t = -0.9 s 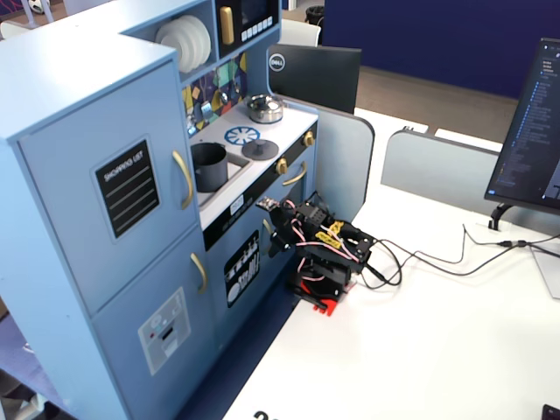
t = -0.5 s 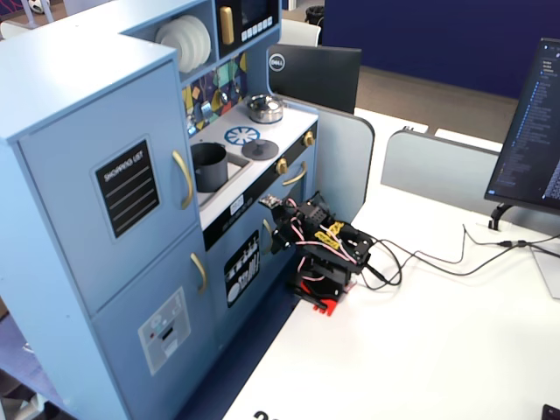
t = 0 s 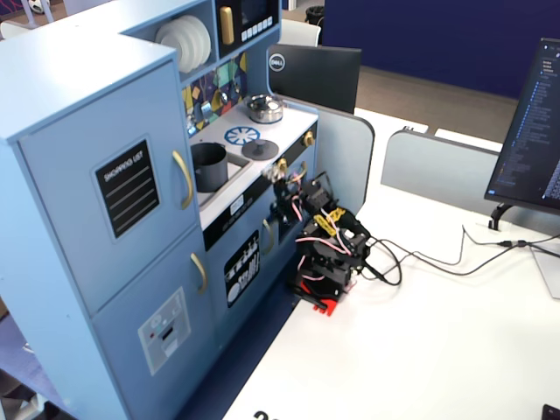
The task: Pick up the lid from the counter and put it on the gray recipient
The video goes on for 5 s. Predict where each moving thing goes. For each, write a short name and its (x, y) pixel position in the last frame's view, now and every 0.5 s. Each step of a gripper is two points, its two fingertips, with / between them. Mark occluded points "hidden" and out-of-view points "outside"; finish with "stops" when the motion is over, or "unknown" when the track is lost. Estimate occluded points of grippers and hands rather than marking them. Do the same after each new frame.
dark gray lid: (260, 150) (260, 150) (260, 150) (260, 150) (260, 150) (261, 149) (261, 148) (256, 143) (232, 137) (210, 144) (207, 149)
black robot gripper: (267, 222)/(270, 220) (266, 162)/(269, 159) (260, 154)/(263, 151) (254, 151)/(260, 146) (253, 150)/(261, 144) (254, 148)/(261, 142) (256, 146)/(261, 140) (250, 141)/(254, 135) (226, 135)/(230, 130) (205, 142)/(209, 137) (201, 147)/(205, 142)

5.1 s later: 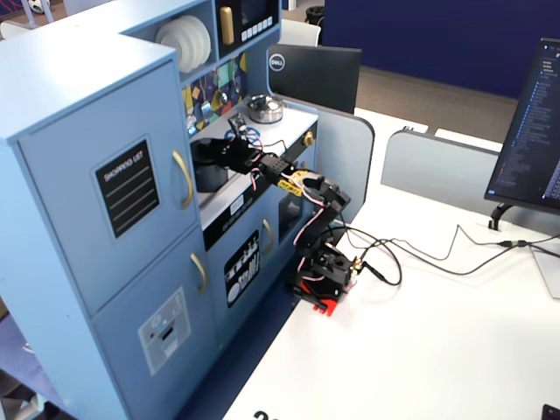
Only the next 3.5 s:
black robot gripper: (200, 148)/(205, 143) (200, 150)/(205, 144) (195, 155)/(204, 144) (223, 188)/(232, 178) (250, 220)/(261, 212) (258, 235)/(265, 229) (265, 249)/(269, 245) (270, 258)/(272, 255)

